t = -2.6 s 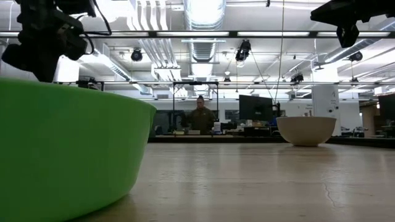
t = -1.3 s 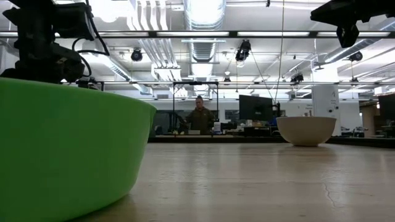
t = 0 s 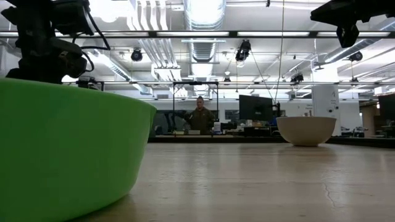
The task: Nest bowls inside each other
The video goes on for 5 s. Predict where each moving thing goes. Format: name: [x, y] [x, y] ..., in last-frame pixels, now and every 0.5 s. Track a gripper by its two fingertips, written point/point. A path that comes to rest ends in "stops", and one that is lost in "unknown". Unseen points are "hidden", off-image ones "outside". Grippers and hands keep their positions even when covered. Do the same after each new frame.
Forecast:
green plastic bowl: hidden hidden hidden hidden hidden hidden hidden [81, 86] [123, 76] [164, 65] [195, 59]
robot's left gripper: [48, 111]/[54, 107] [45, 122]/[52, 116] [40, 132]/[47, 127] [37, 133]/[44, 128] [35, 135]/[37, 133] [43, 127]/[43, 127] [49, 109]/[49, 109] [74, 90]/[74, 90] [114, 72]/[114, 72] [147, 69]/[148, 69] [186, 63]/[186, 63]

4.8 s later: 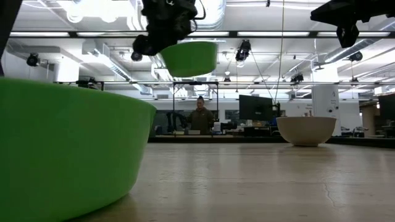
green plastic bowl: [189, 59] [204, 60] [217, 61] [220, 62] [216, 62] [208, 64] [205, 66] [205, 67] [204, 68] [200, 70] [196, 71]
robot's left gripper: [173, 65]/[174, 65] [190, 66]/[190, 66] [195, 69]/[195, 68] [200, 68]/[200, 68] [191, 70]/[192, 70] [187, 69]/[187, 69] [189, 67]/[189, 67] [188, 68]/[188, 68] [187, 71]/[188, 71] [177, 79]/[177, 78] [177, 75]/[178, 75]
robot's right gripper: [310, 16]/[310, 18] [310, 16]/[310, 18] [310, 16]/[310, 18] [310, 16]/[310, 18] [310, 16]/[310, 18] [310, 16]/[310, 19] [310, 16]/[310, 19] [309, 11]/[309, 14] [290, 32]/[290, 35] outside/[263, 1] [255, 8]/[257, 11]

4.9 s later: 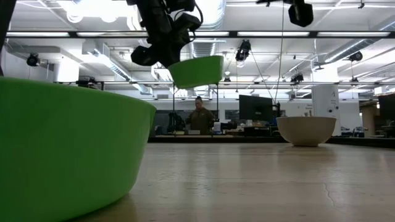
robot's right gripper: [255, 0]/[256, 3] [237, 5]/[239, 8] [245, 28]/[247, 30] [240, 33]/[243, 35] [239, 33]/[242, 34] [239, 32]/[242, 34] [239, 32]/[242, 34] [239, 32]/[242, 34] [237, 30]/[239, 32] [235, 28]/[242, 35] [235, 28]/[242, 35]

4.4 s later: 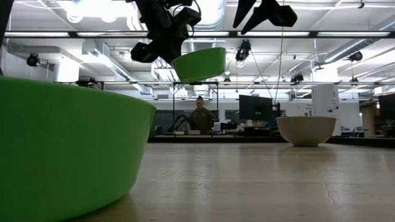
green plastic bowl: [199, 65] [199, 65] [199, 65] [199, 65] [199, 65] [200, 64] [200, 65] [200, 65] [199, 65] [194, 67] [192, 69]
robot's left gripper: [179, 71]/[180, 70] [179, 71]/[180, 70] [179, 71]/[180, 70] [179, 71]/[180, 70] [179, 71]/[180, 70] [180, 71]/[180, 70] [180, 70]/[181, 70] [180, 71]/[181, 70] [180, 71]/[181, 70] [175, 73]/[175, 72] [172, 74]/[173, 74]
robot's right gripper: [235, 29]/[241, 35] [234, 28]/[243, 35] [234, 28]/[240, 33] [232, 29]/[239, 35] [222, 38]/[231, 44] [219, 47]/[228, 53] [219, 51]/[229, 57] [224, 54]/[232, 59] [224, 54]/[227, 56] [219, 56]/[223, 58] [215, 56]/[219, 59]

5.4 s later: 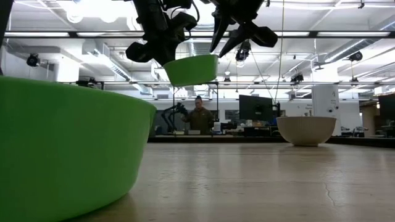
green plastic bowl: [191, 70] [191, 70] [191, 70] [191, 70] [190, 70] [189, 71] [189, 70] [189, 70] [189, 70] [191, 71] [184, 99]

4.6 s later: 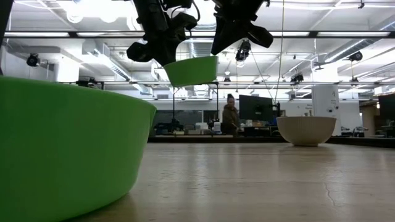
green plastic bowl: [191, 71] [183, 106] [175, 135] [174, 137] [174, 137] [174, 137] [174, 137] [174, 137] [174, 137] [174, 137] [178, 137]
robot's left gripper: [173, 74]/[173, 74] [172, 75]/[174, 73] [169, 76]/[176, 71] [169, 76]/[177, 71] [170, 76]/[177, 71] [175, 75]/[183, 70] [176, 76]/[181, 72] [152, 113]/[153, 110] [158, 117]/[153, 116] [157, 124]/[152, 124] [155, 130]/[150, 131]
robot's right gripper: [213, 54]/[213, 54] [214, 54]/[214, 55] [214, 55]/[214, 55] [214, 55]/[214, 55] [215, 53]/[215, 53] [226, 22]/[226, 22] outside [241, 2]/[241, 2] stops

